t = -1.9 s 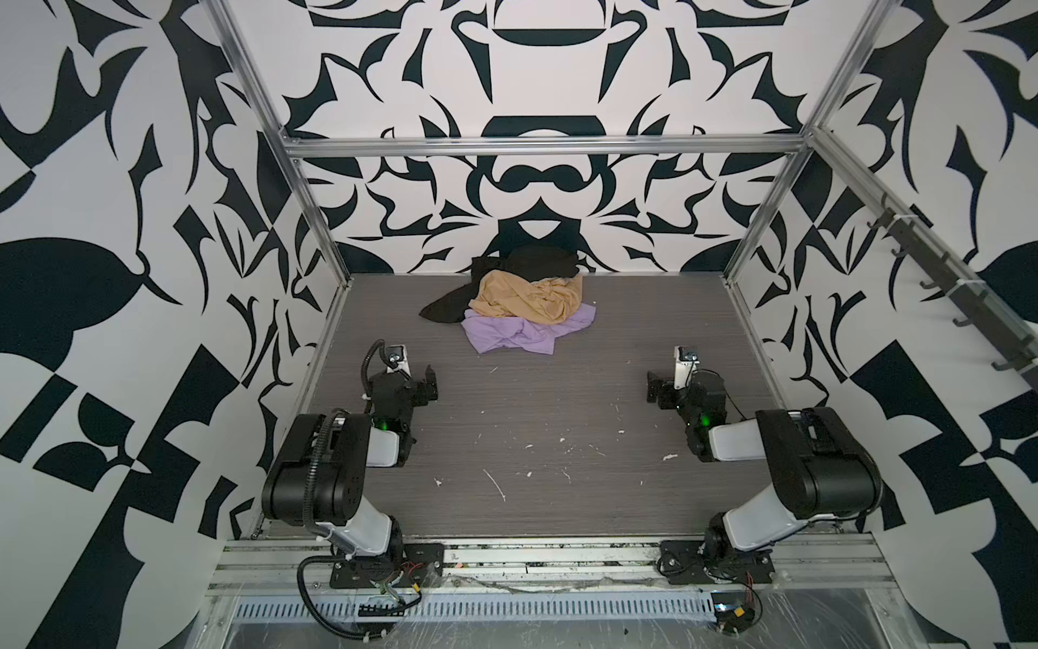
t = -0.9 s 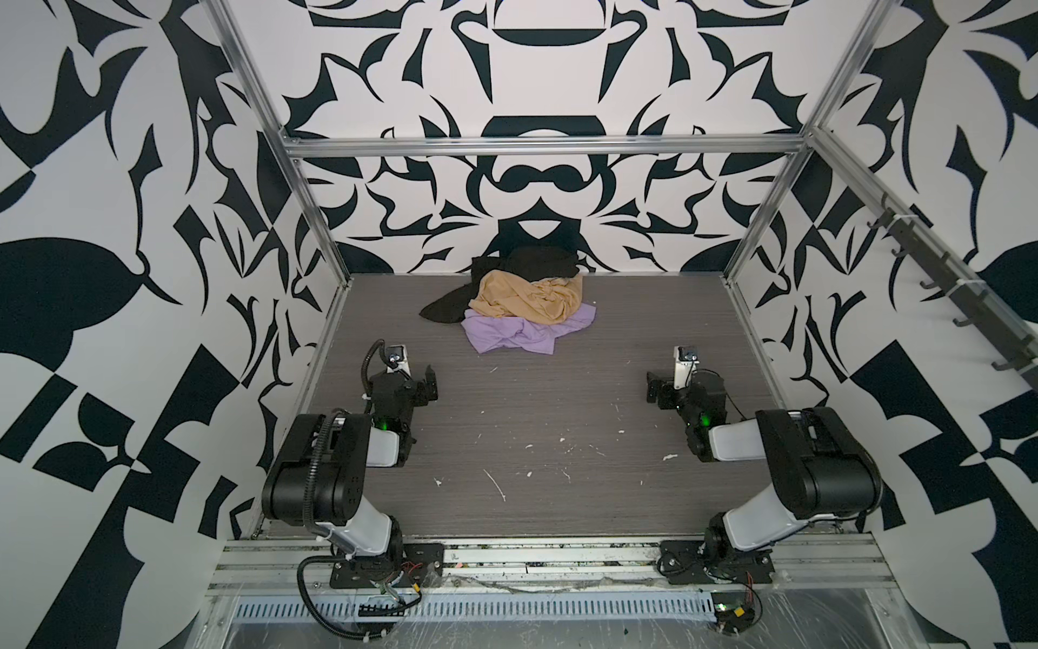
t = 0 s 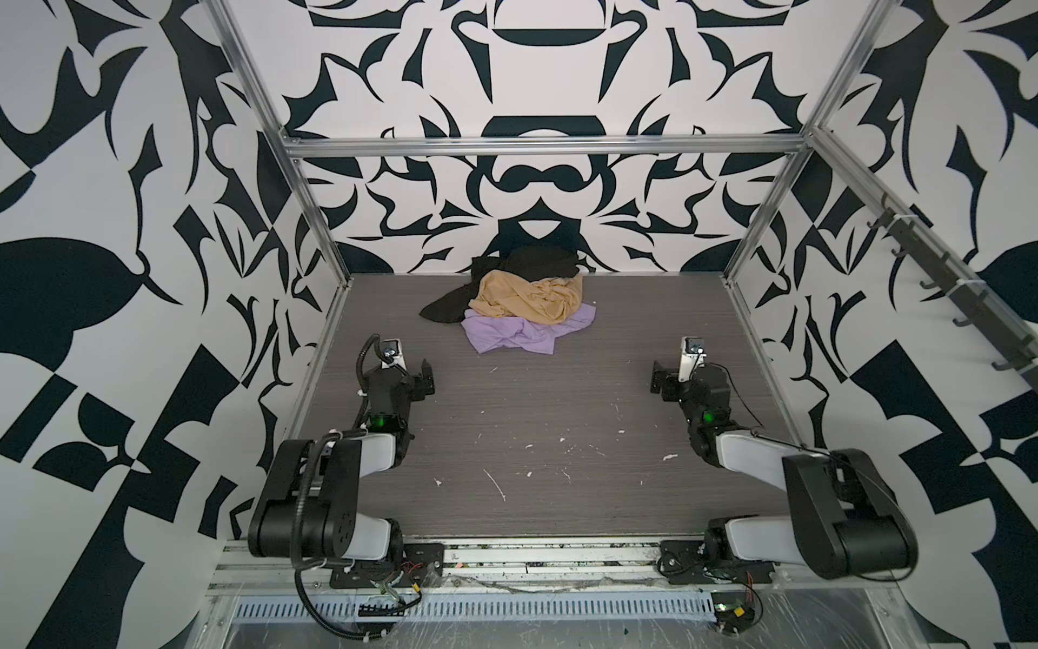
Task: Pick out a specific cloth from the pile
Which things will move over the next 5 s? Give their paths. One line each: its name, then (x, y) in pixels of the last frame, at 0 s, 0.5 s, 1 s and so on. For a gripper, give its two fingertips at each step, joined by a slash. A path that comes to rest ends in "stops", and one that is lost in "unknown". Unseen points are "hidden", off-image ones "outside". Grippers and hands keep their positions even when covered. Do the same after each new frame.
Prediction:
robot's left gripper: (383, 366)/(424, 361) (391, 332)/(431, 321) (436, 342)/(461, 326) (458, 338)/(474, 326) (461, 335)/(476, 325) (465, 329)/(475, 322) (468, 325)/(471, 324) (472, 314)/(472, 314) (477, 305)/(477, 304) (480, 293)/(481, 292) (484, 286)/(485, 285)
robot's right gripper: (656, 363)/(698, 364) (651, 338)/(693, 344) (614, 328)/(644, 344) (568, 336)/(594, 349) (548, 338)/(574, 349) (546, 337)/(572, 347) (544, 338)/(569, 348) (542, 339)/(568, 349) (544, 336)/(569, 346) (544, 329)/(570, 338) (541, 318)/(569, 320)

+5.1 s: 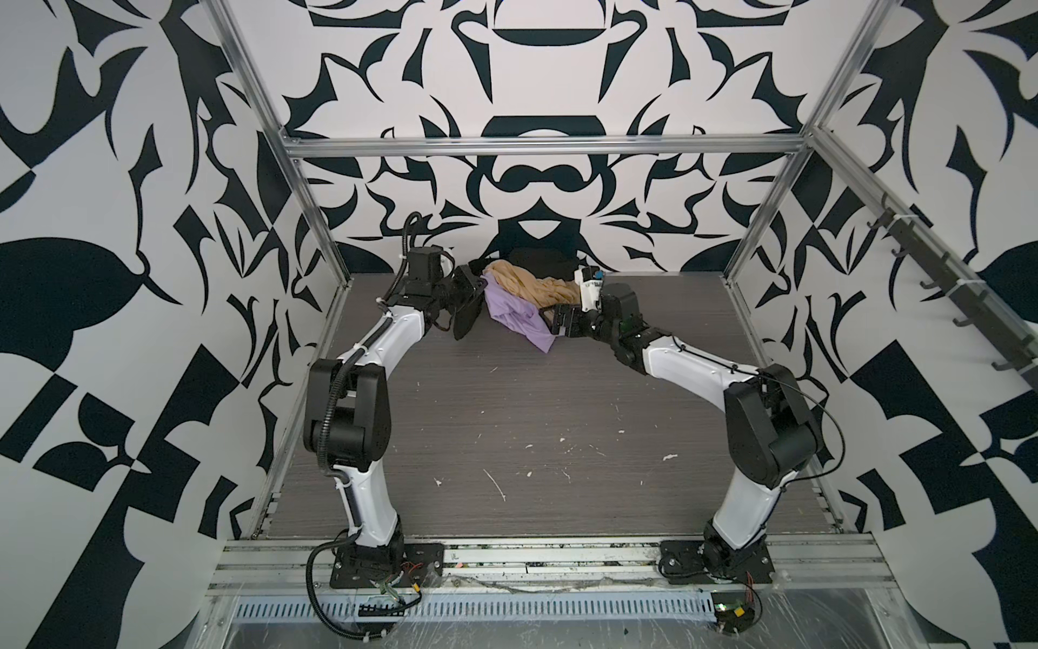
purple cloth: (517, 313) (516, 304) (518, 297) (520, 297) (523, 296) (525, 296) (524, 297) (525, 295) (526, 292) (528, 284) (528, 274)
robot's left gripper: (484, 283)/(485, 282) (484, 261)/(485, 260) (486, 257)/(487, 257) (492, 251)/(492, 250) (495, 244)/(495, 243) (497, 243)/(497, 242) (498, 243)/(498, 241) (495, 242)/(496, 241) (493, 244)/(493, 243) (491, 240)/(491, 239) (490, 221)/(491, 220)
robot's right gripper: (540, 312)/(569, 311) (539, 310)/(570, 302) (543, 308)/(575, 297) (545, 321)/(575, 306) (544, 321)/(572, 300) (538, 334)/(562, 302) (543, 321)/(556, 307) (551, 304)/(553, 302) (562, 280)/(564, 279) (578, 245)/(579, 244) (584, 229)/(586, 228)

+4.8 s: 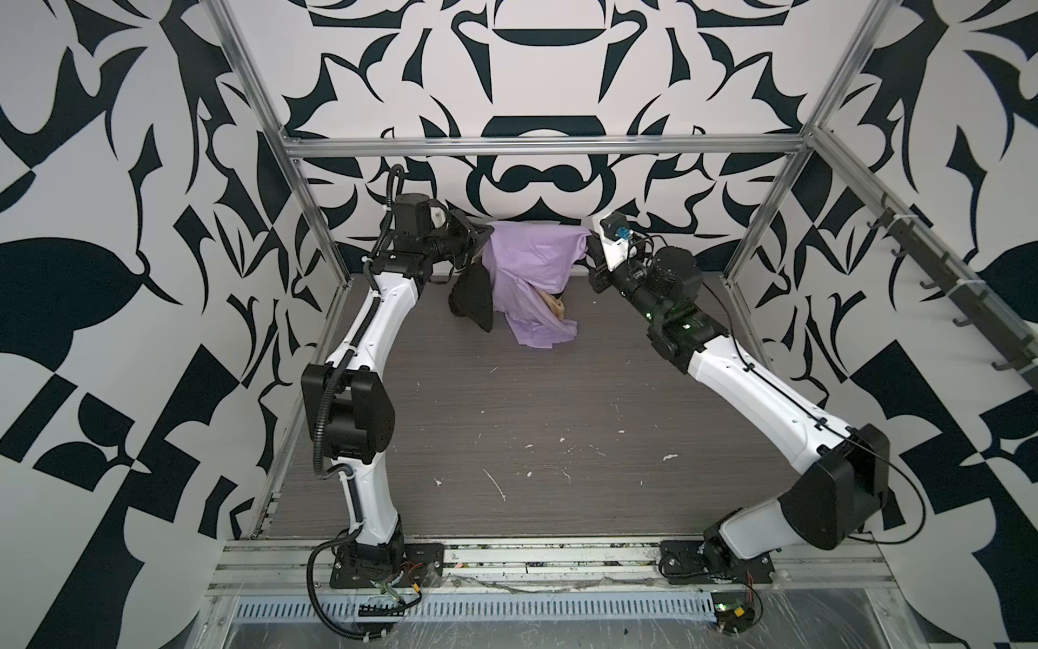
purple cloth: (530, 277) (524, 268) (514, 264) (524, 253) (543, 263) (562, 273) (571, 288) (574, 305) (576, 322) (575, 328) (575, 331)
tan cloth: (530, 290) (516, 284) (514, 302) (511, 305) (503, 309) (495, 313) stops
robot's left gripper: (491, 230)/(491, 228) (490, 205)/(490, 204) (494, 187)/(494, 186) (501, 176)/(502, 175) (520, 165)/(520, 163) (557, 176)/(558, 175) (576, 188)/(577, 187) (596, 229)/(597, 228) (592, 243)/(593, 242) stops
robot's right gripper: (584, 232)/(585, 231) (592, 211)/(594, 210) (599, 202)/(601, 201) (619, 193)/(621, 192) (631, 204)/(633, 203) (641, 217)/(643, 216) (628, 291)/(630, 290) (618, 338)/(619, 338) (607, 353)/(617, 349) (611, 368)/(633, 356) (611, 347)/(635, 324)

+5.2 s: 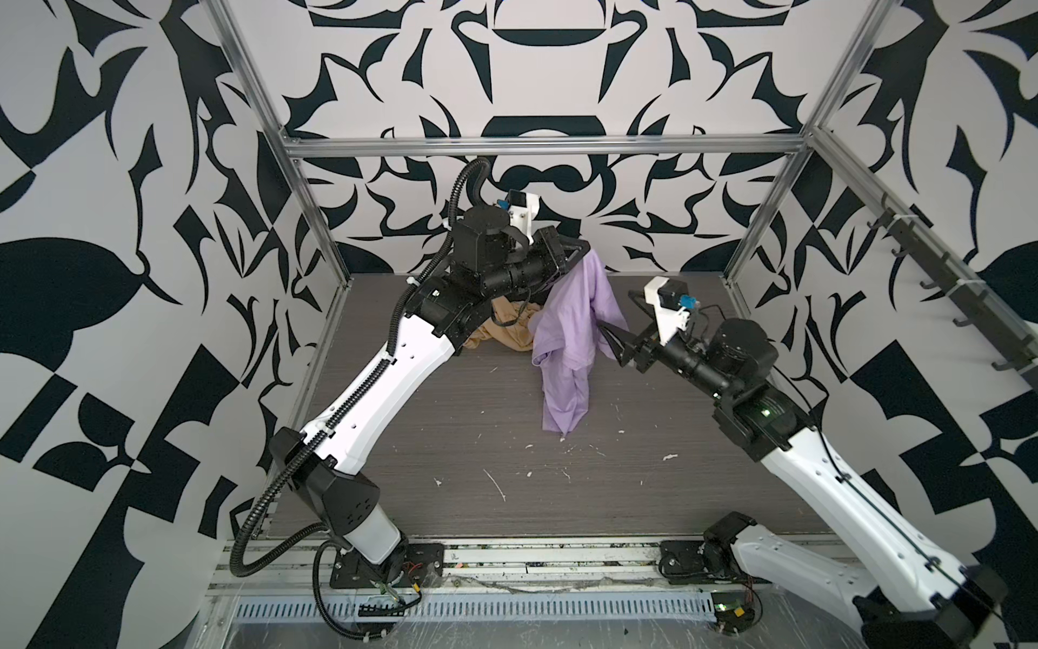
purple cloth: (576, 333) (574, 336) (568, 339) (566, 336) (581, 336) (603, 334) (608, 352) (612, 370) (604, 389) (587, 413) (564, 426)
robot's left gripper: (589, 248)/(589, 247) (595, 251)/(596, 250) (598, 252)/(599, 251) (600, 249)/(601, 248) (602, 241)/(603, 240) (616, 230)/(617, 230) (626, 253)/(627, 252) (599, 305)/(600, 304) (562, 334)/(563, 333) (540, 356)/(541, 356) (533, 361)/(534, 360)
robot's right gripper: (598, 320)/(629, 293) (574, 309)/(603, 287) (563, 330)/(586, 313) (569, 324)/(580, 316) (586, 318)/(589, 316) (617, 309)/(620, 306) (651, 307)/(655, 305) (629, 339)/(631, 337) (602, 369)/(604, 367) (585, 394)/(587, 392) (553, 434)/(555, 431)

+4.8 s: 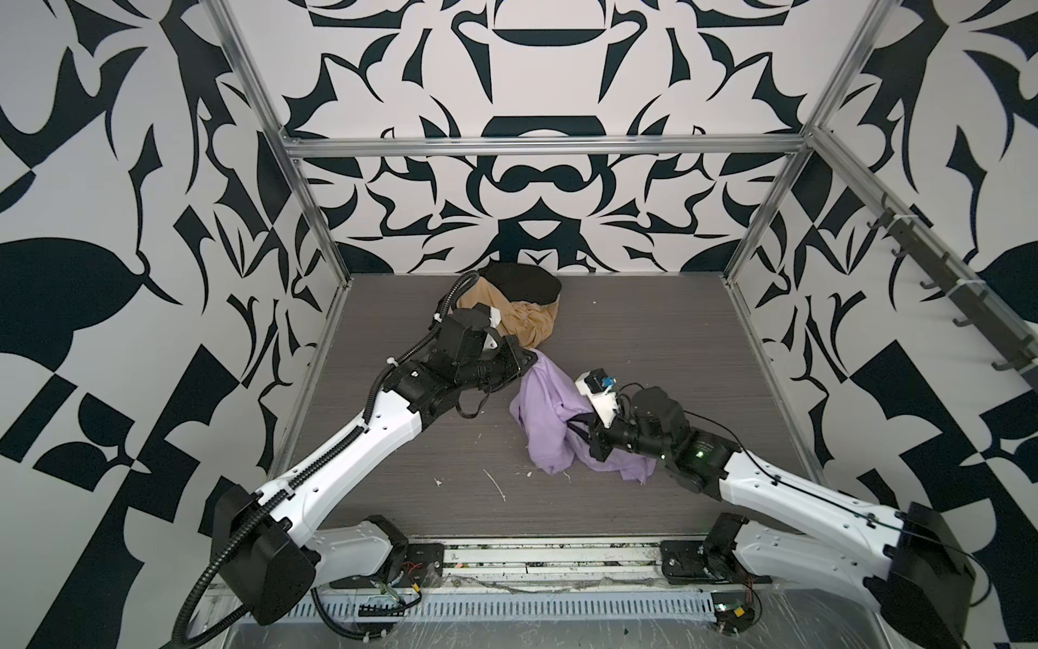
purple cloth: (571, 423) (551, 432) (550, 433) (573, 436) (590, 437) (604, 440) (609, 441) (606, 440) (592, 446) (579, 450) (576, 450)
robot's left gripper: (535, 358)/(536, 358) (529, 371)/(530, 371) (544, 379)/(545, 379) (582, 382)/(583, 382) (621, 392)/(622, 393) (658, 411)/(659, 412) (640, 422)/(659, 431) (603, 401)/(630, 410) (577, 420)/(603, 424) (563, 418)/(589, 422) (474, 368)/(516, 370)
robot's right gripper: (563, 419)/(565, 417) (551, 444)/(553, 442) (560, 446)/(576, 430) (601, 417)/(622, 402) (645, 399)/(671, 393) (678, 395)/(706, 395) (681, 396)/(708, 397) (649, 400)/(673, 401) (628, 437)/(648, 439) (602, 448)/(624, 445) (626, 390)/(668, 382)

